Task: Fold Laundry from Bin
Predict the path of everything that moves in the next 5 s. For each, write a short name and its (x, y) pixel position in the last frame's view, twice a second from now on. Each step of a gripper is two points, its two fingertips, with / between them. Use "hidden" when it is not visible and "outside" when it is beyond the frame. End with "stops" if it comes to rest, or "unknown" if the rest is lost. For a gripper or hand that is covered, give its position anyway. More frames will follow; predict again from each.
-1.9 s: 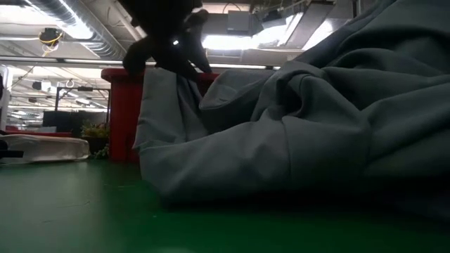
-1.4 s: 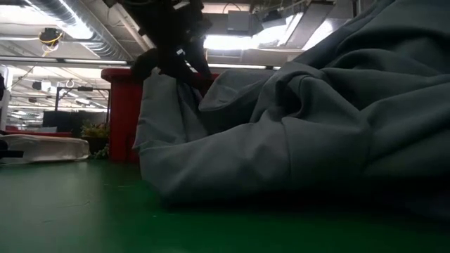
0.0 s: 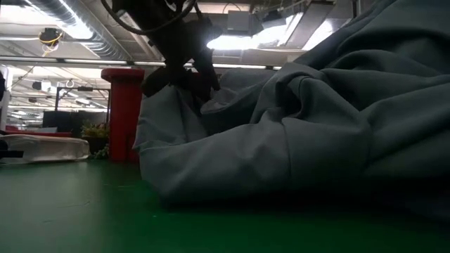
grey garment: (323, 121) (323, 121) (321, 120) (319, 113) (314, 104) (311, 109) (309, 118) (308, 124) stops
left gripper: (206, 100)/(219, 89) (204, 102)/(213, 95) (203, 70)/(207, 66) (195, 29)/(200, 25) outside (184, 22)/(188, 20) (186, 34)/(192, 34) (179, 49)/(187, 49) (158, 57)/(167, 52) (147, 67)/(155, 58) (144, 77)/(153, 72)

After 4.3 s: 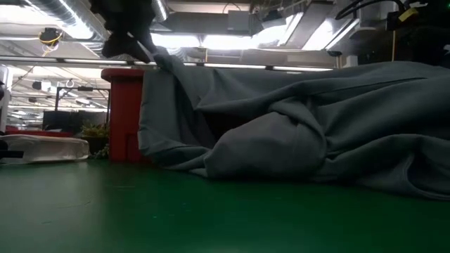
grey garment: (308, 125) (308, 125) (308, 125) (305, 125) (299, 123) (292, 122) (260, 122) (255, 124) (251, 125) (253, 128) (258, 133)
left gripper: (148, 63)/(156, 53) (145, 73)/(154, 66) (143, 83)/(152, 80) (132, 85)/(141, 84) (110, 73)/(116, 73) (87, 62)/(92, 63) (7, 8)/(13, 10) outside outside outside outside

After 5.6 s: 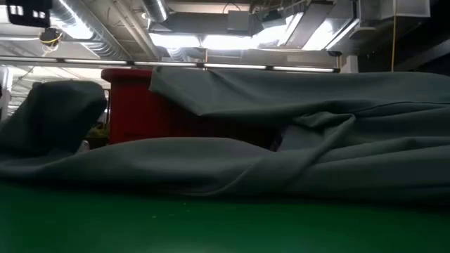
left gripper: outside outside (30, 43)/(63, 30) (48, 155)/(73, 144) (78, 162)/(88, 156) (128, 95)/(134, 91) (146, 105)/(151, 102) (125, 105)/(142, 97) (57, 95)/(76, 77) (22, 117)/(22, 99) (7, 171)/(25, 163)

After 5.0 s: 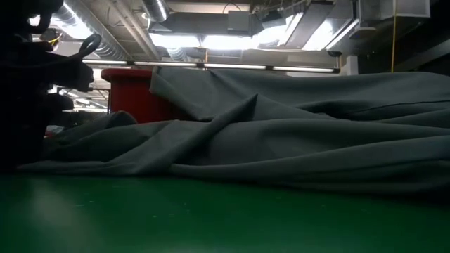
grey garment: (271, 134) (269, 134) (250, 125) (228, 131) (241, 141) (260, 150) stops
left gripper: (7, 171)/(25, 163) (1, 171)/(8, 167) outside outside outside (1, 112)/(8, 110) outside outside outside outside outside
right gripper: outside outside outside outside outside outside outside outside (266, 57)/(294, 47) (263, 78)/(281, 74) (259, 99)/(268, 101)

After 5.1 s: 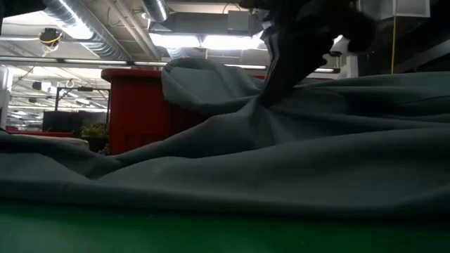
right gripper: (259, 103)/(266, 106) (273, 115)/(278, 117) (273, 115)/(278, 117) (273, 115)/(278, 117) (273, 115)/(278, 117) (273, 115)/(278, 117) (273, 115)/(278, 117) (255, 96)/(261, 98) (265, 105)/(271, 108) (262, 98)/(270, 109) (252, 60)/(259, 67)

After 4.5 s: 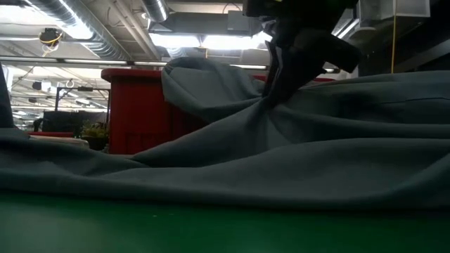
grey garment: (260, 146) (260, 146) (260, 154) (260, 161) (260, 168) (259, 171) (257, 174) stops
left gripper: outside outside outside outside outside outside outside outside outside (49, 70)/(57, 66) (69, 115)/(77, 110)
right gripper: (262, 98)/(270, 109) (252, 60)/(259, 67) (307, 125)/(318, 130) (361, 190)/(378, 192) (400, 232)/(424, 231) (381, 179)/(418, 176) (362, 125)/(412, 120) (356, 102)/(413, 97) (369, 124)/(423, 121) (383, 146)/(433, 145) (388, 155)/(437, 155)

